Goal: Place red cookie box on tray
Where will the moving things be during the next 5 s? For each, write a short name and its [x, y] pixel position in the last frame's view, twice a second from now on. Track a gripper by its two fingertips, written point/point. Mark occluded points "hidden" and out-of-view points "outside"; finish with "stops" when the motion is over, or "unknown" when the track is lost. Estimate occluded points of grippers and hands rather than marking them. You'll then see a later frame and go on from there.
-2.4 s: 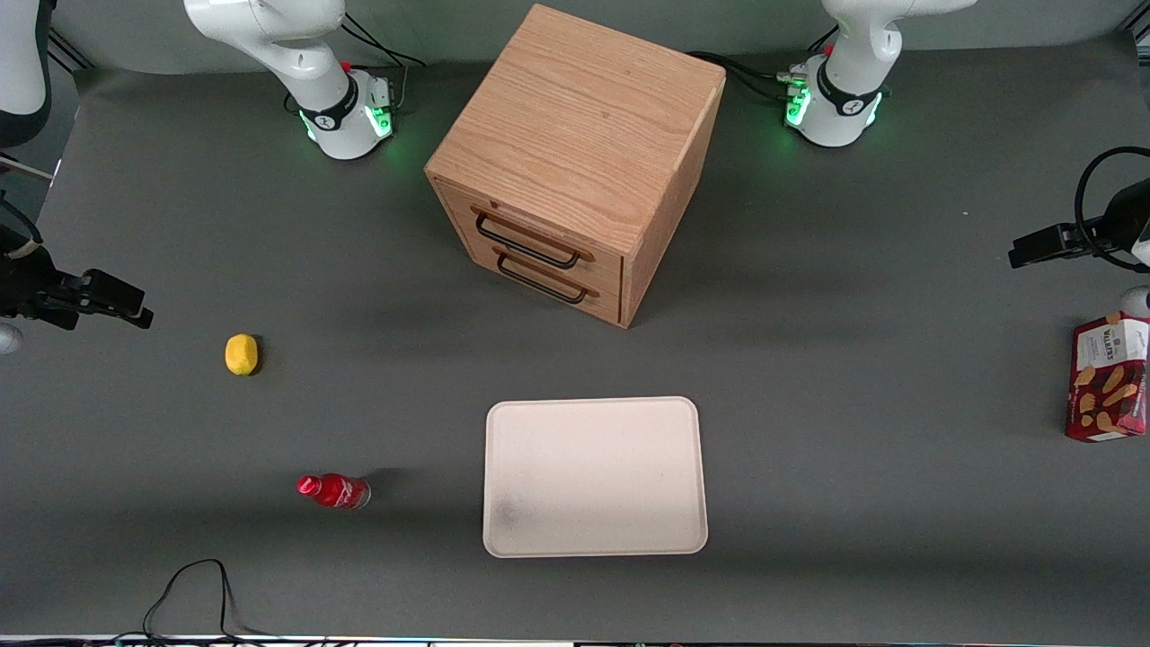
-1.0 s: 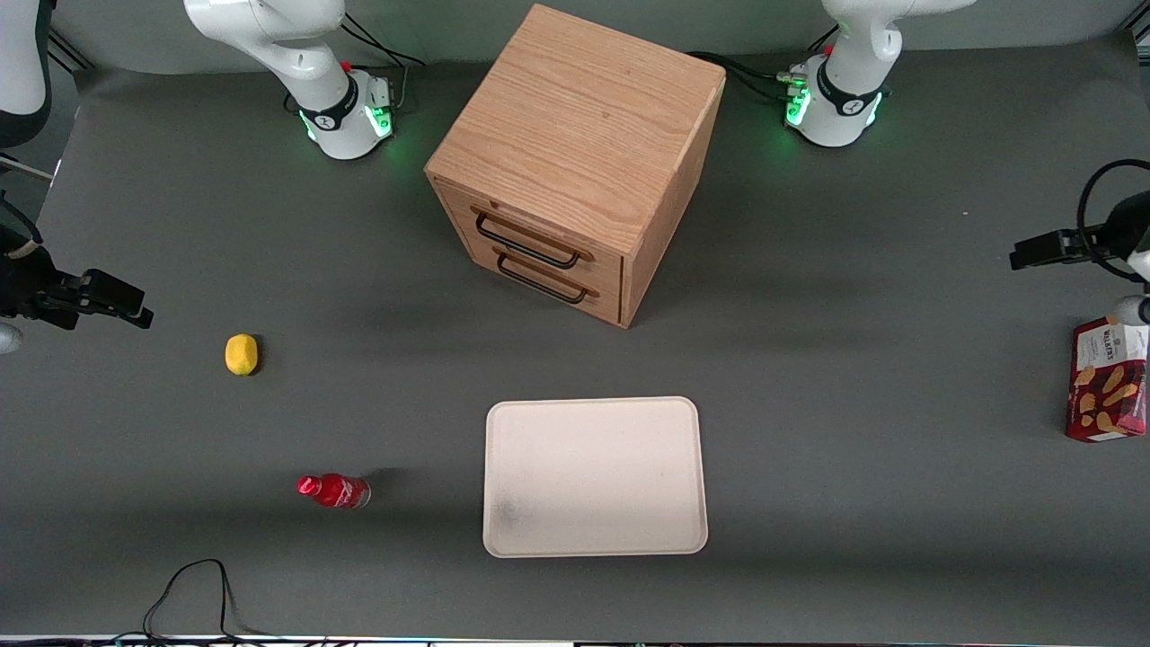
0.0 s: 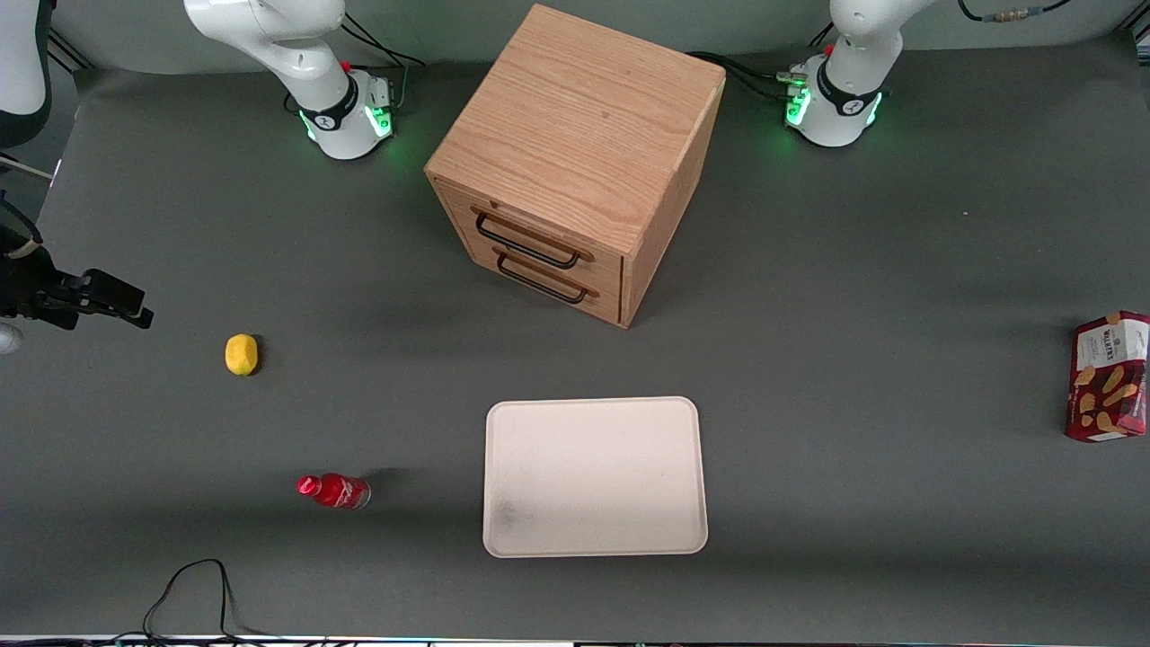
red cookie box: [1109, 377] [1109, 377] [1109, 377] [1109, 377] [1109, 377] [1110, 377] [1112, 376] [1115, 374] [1134, 347] hidden [1132, 288]

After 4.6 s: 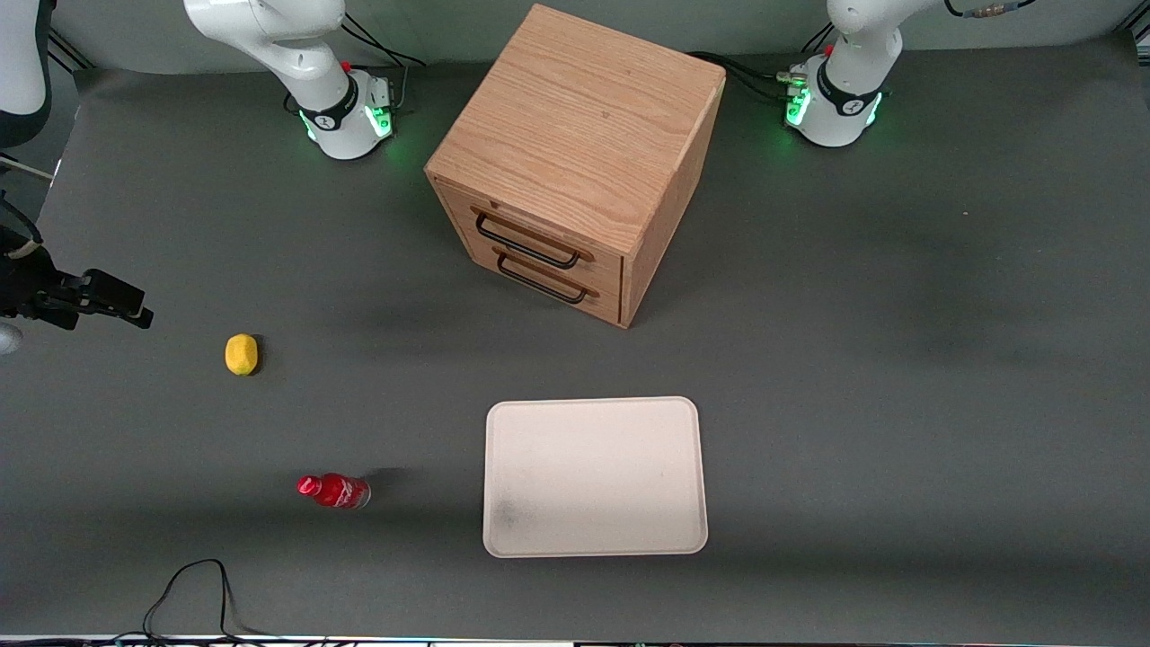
red cookie box: hidden [1129, 288] [939, 347] [809, 411] [703, 462] [689, 465] stops
right gripper: outside outside [933, 349]/[939, 337] [799, 413]/[804, 404] [691, 464]/[694, 458] [677, 468]/[679, 462] [665, 468]/[667, 462] [658, 471]/[659, 464] [663, 466]/[664, 458] [723, 441]/[727, 434] [874, 360]/[878, 347]

